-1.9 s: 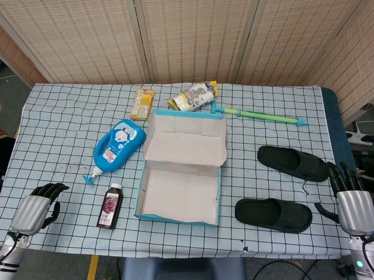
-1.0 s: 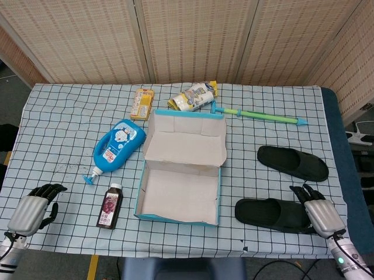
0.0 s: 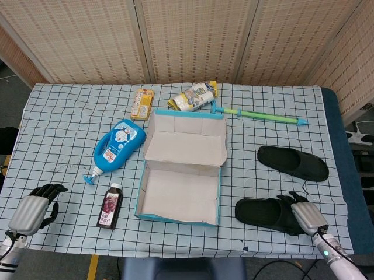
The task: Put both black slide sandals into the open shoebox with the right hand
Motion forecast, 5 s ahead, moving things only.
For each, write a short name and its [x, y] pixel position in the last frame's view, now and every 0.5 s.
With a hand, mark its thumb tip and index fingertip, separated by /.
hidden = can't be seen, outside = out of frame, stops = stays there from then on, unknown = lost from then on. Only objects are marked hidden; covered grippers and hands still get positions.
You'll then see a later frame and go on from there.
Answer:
black slide sandal: [273, 215] [276, 215] [280, 210] [255, 206] [201, 204] [183, 198] [182, 194] [179, 194] [181, 196] [186, 198] [187, 198]
right robot hand: [287, 232]/[278, 197] [291, 232]/[282, 198] [298, 228]/[288, 194] [275, 221]/[262, 186] [222, 215]/[207, 182] [205, 206]/[189, 177] [202, 203]/[186, 175] [200, 202]/[182, 175] [201, 201]/[182, 176] [207, 196]/[186, 167] [217, 192]/[201, 158]

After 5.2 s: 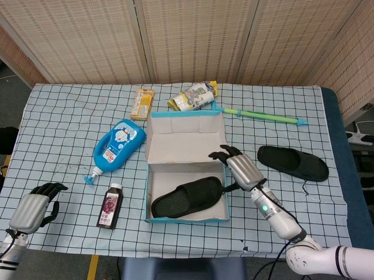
black slide sandal: [293, 163] [293, 163] [293, 163] [293, 162] [293, 160] [292, 162] [292, 163] [292, 163] [294, 156] [289, 150] [244, 157]
right robot hand: [223, 190]/[209, 156] [280, 183]/[275, 145] [294, 174]/[293, 139] [295, 175]/[293, 148] [299, 174]/[298, 146] [300, 177]/[298, 145] [305, 182]/[308, 146] [301, 183]/[307, 149] [302, 176]/[306, 151] [297, 171]/[303, 145] [258, 175]/[259, 148]

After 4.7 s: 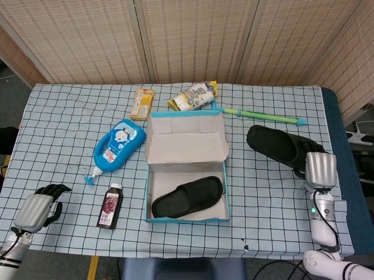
black slide sandal: [286, 148] [217, 162] [185, 173] [191, 178] [191, 182] [189, 185] stops
right robot hand: [294, 170]/[300, 143] [234, 178]/[231, 152] [200, 190]/[195, 162] [203, 192]/[199, 167] [204, 196]/[201, 170] [204, 199]/[200, 173] [210, 197]/[200, 163] [201, 197]/[191, 172] [191, 196]/[181, 175] [183, 196]/[175, 177] [184, 197]/[176, 176]

